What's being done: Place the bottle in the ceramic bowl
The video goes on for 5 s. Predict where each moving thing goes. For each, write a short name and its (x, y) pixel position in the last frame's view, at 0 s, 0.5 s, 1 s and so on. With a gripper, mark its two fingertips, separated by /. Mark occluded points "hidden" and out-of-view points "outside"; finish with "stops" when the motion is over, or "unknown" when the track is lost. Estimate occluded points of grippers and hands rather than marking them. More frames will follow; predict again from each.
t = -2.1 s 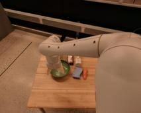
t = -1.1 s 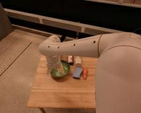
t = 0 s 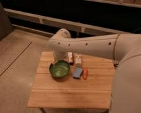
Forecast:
clear plastic bottle: (78, 59) (78, 59) (78, 59) (78, 59) (78, 59) (78, 59) (78, 59) (78, 59) (79, 58) (80, 57) (82, 53)
robot's right gripper: (55, 63)/(68, 60) (63, 54)/(75, 50) (72, 52)/(84, 49) (77, 52)/(88, 49) (77, 52)/(88, 49) (78, 53)/(88, 50) (75, 56)/(84, 53) (75, 59)/(84, 57) (77, 60)/(86, 59) (78, 59)/(85, 58) (82, 57)/(83, 57)

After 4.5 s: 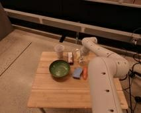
clear plastic bottle: (80, 57) (82, 53) (83, 49) (79, 50) (75, 50) (70, 51) (61, 54) (59, 60) (57, 63) stops
robot's right gripper: (78, 59)/(85, 58) (82, 57)/(83, 57) (82, 49)/(83, 49) (77, 48)/(77, 48) (72, 53)/(73, 53) (72, 53)/(73, 52) (62, 55)/(62, 55) (59, 62)/(60, 62) (58, 64)/(59, 64) (57, 65)/(58, 64) (57, 65)/(58, 64)

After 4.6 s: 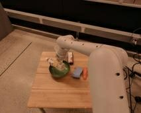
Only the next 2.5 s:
robot's right gripper: (57, 65)/(58, 64) (57, 65)/(58, 64) (57, 65)/(58, 64) (57, 65)/(58, 65) (55, 67)/(59, 63) (53, 68)/(62, 61)

